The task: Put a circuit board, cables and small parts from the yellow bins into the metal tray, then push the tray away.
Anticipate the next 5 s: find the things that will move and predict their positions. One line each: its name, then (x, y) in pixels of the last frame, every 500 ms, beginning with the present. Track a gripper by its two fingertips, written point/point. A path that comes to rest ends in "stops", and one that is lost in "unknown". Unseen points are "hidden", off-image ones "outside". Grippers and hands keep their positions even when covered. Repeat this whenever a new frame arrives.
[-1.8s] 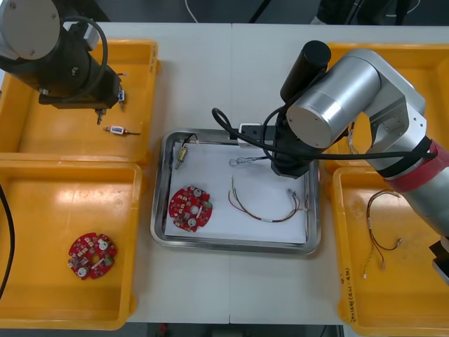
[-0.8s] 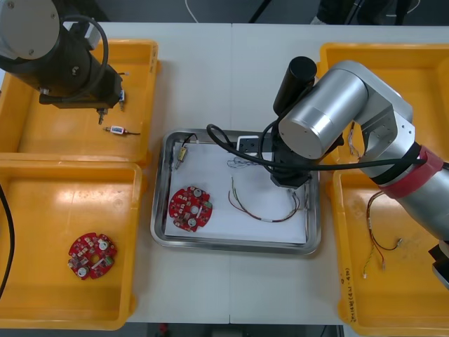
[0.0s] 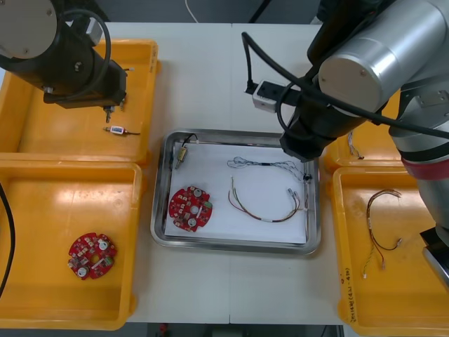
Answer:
blue solenoid with black lead: (109, 104) (130, 107) (174, 133) (197, 150) (203, 156) (203, 157) (207, 159) stops
robot's left gripper: (115, 104)/(107, 104) (135, 106)/(127, 107) (185, 133)/(177, 134) (204, 153)/(197, 153) (209, 156)/(202, 156) (208, 158)/(201, 158) (216, 156)/(195, 157) (214, 156)/(193, 156) (194, 138)/(170, 140) (133, 113)/(107, 118) (75, 134)/(49, 142)
robot's right gripper: (288, 152)/(299, 131) (315, 115)/(332, 96) (374, 111)/(395, 96) (421, 131)/(445, 121) (436, 159)/outside (446, 178)/outside outside outside outside (446, 200)/outside (404, 184)/(428, 178)

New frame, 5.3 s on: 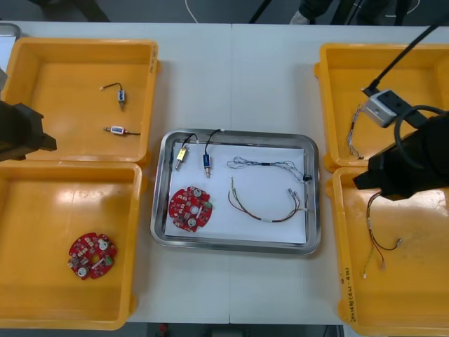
robot's left gripper: (53, 147)/(26, 156) (22, 168)/outside (20, 182)/outside stops
robot's right gripper: (356, 183)/(376, 171) (294, 188)/(310, 169) (260, 211)/(271, 187) (256, 240)/(261, 214) (231, 254)/(235, 229) (233, 263)/(236, 238) (233, 267)/(235, 242) (230, 261)/(233, 236) (232, 261)/(234, 237) (234, 252)/(234, 245) (233, 247)/(234, 240)

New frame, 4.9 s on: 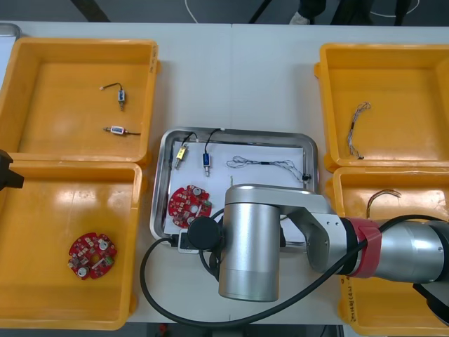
metal tray: (234, 190) (234, 175) (232, 155) (234, 137) (237, 121) (233, 110) (231, 93) (230, 80) (231, 71) stops
grey bundled cable: (269, 167) (266, 152) (264, 135) hidden hidden hidden hidden hidden hidden hidden hidden
blue solenoid with black lead: (207, 157) (204, 145) (204, 128) (207, 112) (212, 95) (208, 86) (208, 71) (205, 59) (204, 50) (203, 46) (203, 46)
yellow solenoid with black lead: (182, 151) (180, 140) (180, 123) (183, 107) (189, 90) (185, 81) (185, 66) (183, 55) (183, 46) stops
round red circuit board: (189, 207) (189, 194) (189, 175) (190, 156) (192, 136) (189, 126) (187, 110) (188, 97) (191, 90) stops
multicoloured wire harness: (263, 204) (261, 188) (260, 169) (261, 152) (262, 136) (258, 124) (255, 108) (255, 95) (256, 85) stops
robot's right gripper: (233, 249)/(234, 242) (234, 232)/(234, 226) (233, 211)/(233, 205) (236, 186)/(236, 181) (236, 172)/(236, 166) (234, 158)/(234, 153) (230, 139)/(230, 134) (229, 123)/(229, 119) (231, 114)/(231, 109) (230, 116)/(230, 99) (238, 119)/(239, 97)

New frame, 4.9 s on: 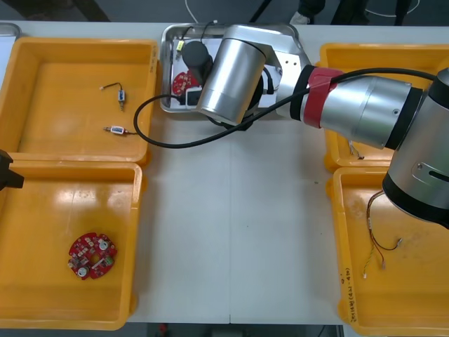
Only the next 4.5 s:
robot's right gripper: (236, 118)/(237, 97) (234, 118)/(238, 96) (246, 128)/(254, 104) (250, 127)/(265, 104) (315, 146)/(337, 131) (407, 167)/(433, 160) (435, 184)/outside (444, 198)/outside (443, 202)/outside (443, 204)/outside

